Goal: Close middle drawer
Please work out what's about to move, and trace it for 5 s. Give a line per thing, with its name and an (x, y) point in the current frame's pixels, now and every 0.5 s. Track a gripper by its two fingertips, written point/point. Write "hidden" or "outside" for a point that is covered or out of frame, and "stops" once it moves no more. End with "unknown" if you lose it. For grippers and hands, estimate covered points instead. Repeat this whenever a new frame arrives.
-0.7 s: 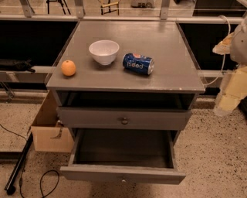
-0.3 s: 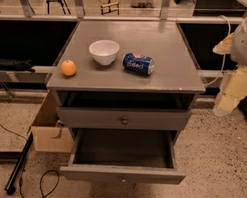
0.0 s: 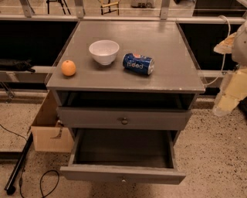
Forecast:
robot gripper: (215, 50)/(218, 114) (208, 77)/(200, 135) (198, 92)/(185, 146) (187, 100)/(170, 151) (176, 108)/(155, 155) (166, 137)/(152, 174) (156, 156)/(151, 165) (153, 161)/(152, 164) (150, 165)/(149, 168) (146, 172)/(145, 175) (140, 180)/(139, 183)

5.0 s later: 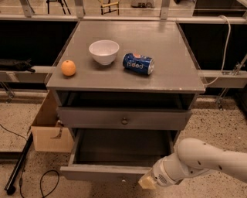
gray wooden drawer with metal knob: (123, 156) (123, 156) (123, 156) (123, 156) (123, 155) (123, 154) (123, 154) (123, 149) (124, 145) (124, 142) (124, 141)
robot gripper: (140, 180)/(139, 183) (140, 182)/(139, 184) (138, 183)/(136, 185) (135, 182)/(134, 184) (136, 181)/(135, 183) (137, 180)/(135, 182) (137, 178)/(135, 179) (140, 171)/(131, 183) (138, 166)/(131, 175) (135, 157)/(134, 159) (137, 147)/(137, 149)

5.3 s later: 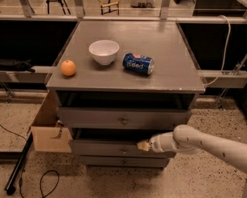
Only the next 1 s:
robot gripper: (138, 143)/(137, 145) (139, 147)/(138, 149) (143, 158)/(142, 160)

